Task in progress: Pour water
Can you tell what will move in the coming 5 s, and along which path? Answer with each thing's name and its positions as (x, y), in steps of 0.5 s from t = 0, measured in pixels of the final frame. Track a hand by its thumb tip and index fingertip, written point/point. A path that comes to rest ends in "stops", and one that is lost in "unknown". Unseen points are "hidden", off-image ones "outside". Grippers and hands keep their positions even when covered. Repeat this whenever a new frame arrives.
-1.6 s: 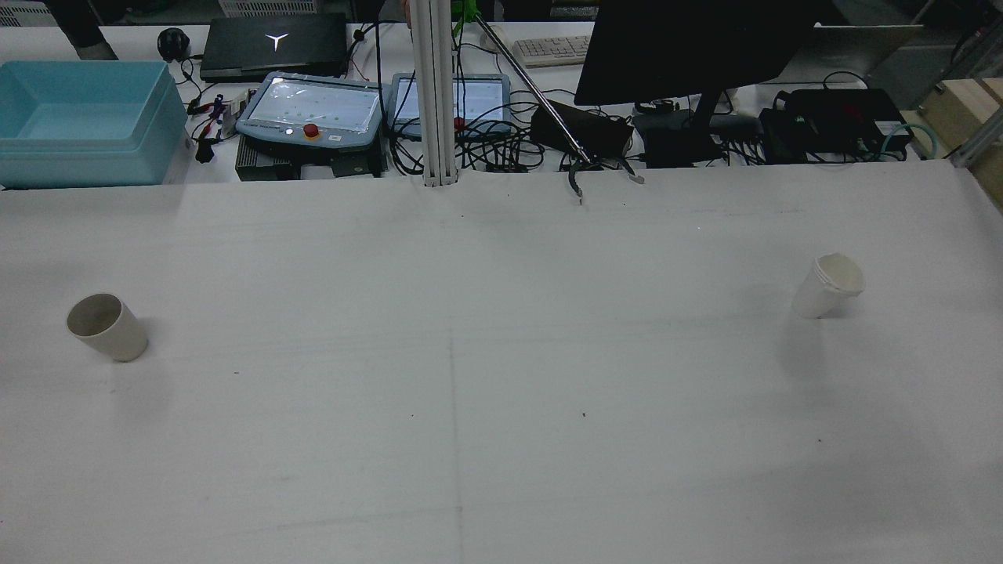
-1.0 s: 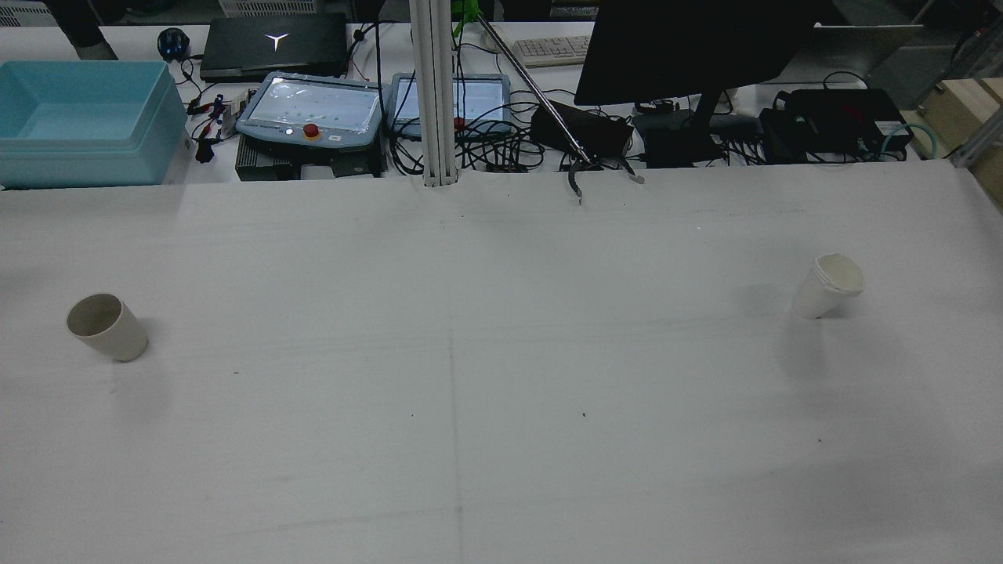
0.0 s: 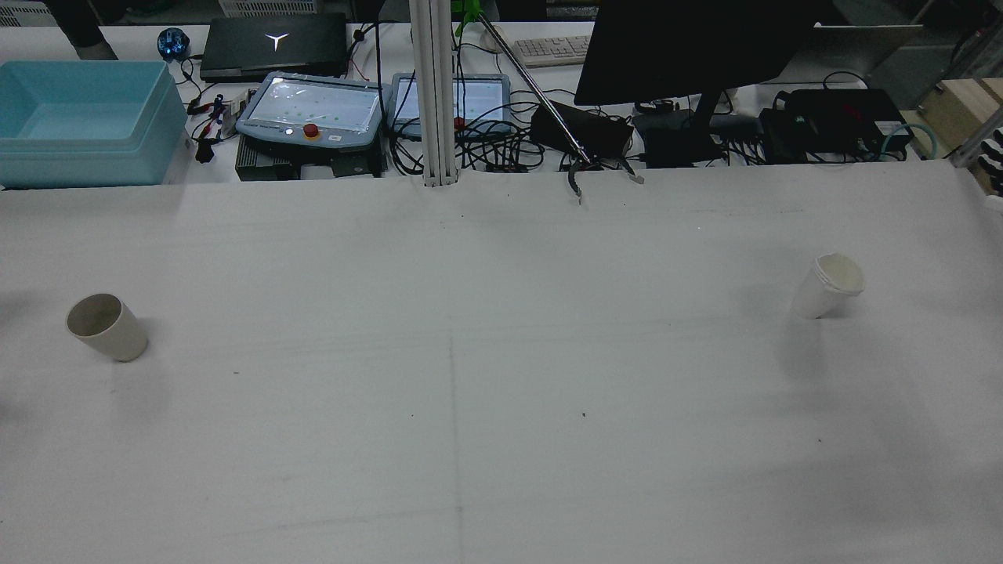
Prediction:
beige cup: (108, 327) (108, 327) (108, 327) (108, 327) (108, 327) (108, 327) (108, 326) (108, 324) (109, 322) (115, 309) (121, 299)
left robot hand: outside outside outside (68, 377)/(85, 266) (81, 379)/(103, 267) (95, 381)/(122, 268) (117, 370)/(138, 264) (129, 354)/(144, 261) (135, 346)/(149, 263) (142, 326)/(156, 250) (148, 315)/(163, 239)

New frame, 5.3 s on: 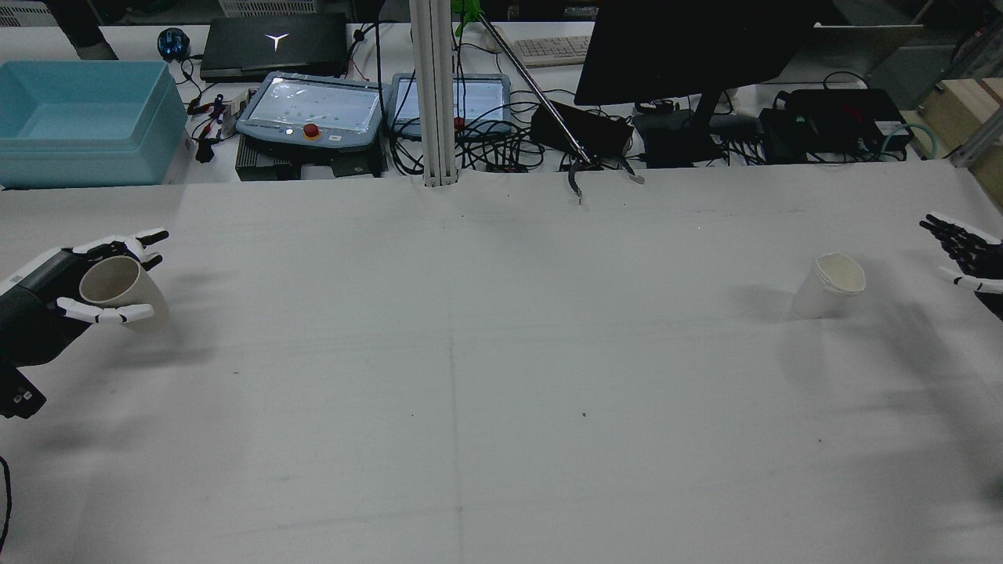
beige cup: (124, 295) (122, 292) (119, 291) (112, 298) (106, 301) (104, 302) (122, 298) (256, 299) (388, 319) (486, 323) (477, 269)
white paper cup: (829, 285) (829, 285) (829, 285) (826, 282) (824, 279) (828, 270) (857, 228) (887, 113) (777, 47) (614, 80) (557, 159)
left robot hand: (152, 310)/(168, 233) (150, 308)/(164, 230) (147, 308)/(162, 230) (140, 313)/(154, 235) (134, 316)/(149, 237) (132, 317)/(148, 237) (150, 314)/(166, 234) (286, 322)/(300, 245) (415, 344)/(428, 273) (514, 345)/(525, 277) (508, 288)/(511, 225)
right robot hand: (939, 269)/(926, 215) (892, 283)/(883, 221) (860, 300)/(857, 230) (840, 295)/(830, 232) (828, 292)/(809, 239) (830, 283)/(799, 239) (857, 242)/(816, 198) (886, 120)/(838, 78) (774, 60)/(733, 23) (615, 97)/(570, 66) (564, 177)/(511, 141)

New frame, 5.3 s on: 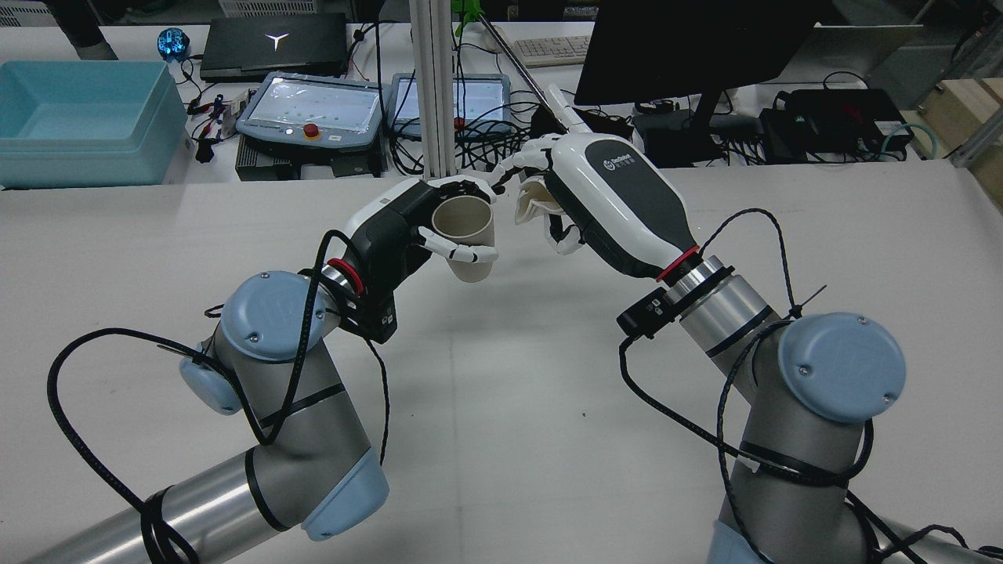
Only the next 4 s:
beige cup: (464, 237) (403, 248) (309, 285) (218, 317) (179, 323) (168, 320) (146, 314) (106, 307) (82, 307)
white paper cup: (541, 197) (694, 119) (849, 121) (915, 183) (904, 231) (891, 264) (886, 287) (859, 311) (834, 304)
left robot hand: (497, 254)/(495, 194) (434, 265)/(446, 196) (338, 304)/(355, 232) (246, 336)/(266, 262) (207, 340)/(228, 267) (196, 338)/(217, 265) (174, 332)/(192, 258) (135, 322)/(148, 248) (110, 321)/(121, 246)
right robot hand: (552, 216)/(494, 175) (695, 137)/(646, 85) (846, 129)/(805, 75) (911, 189)/(876, 144) (899, 237)/(871, 189) (887, 259)/(868, 196) (913, 260)/(909, 169) (938, 236)/(939, 137) (940, 229)/(945, 127)

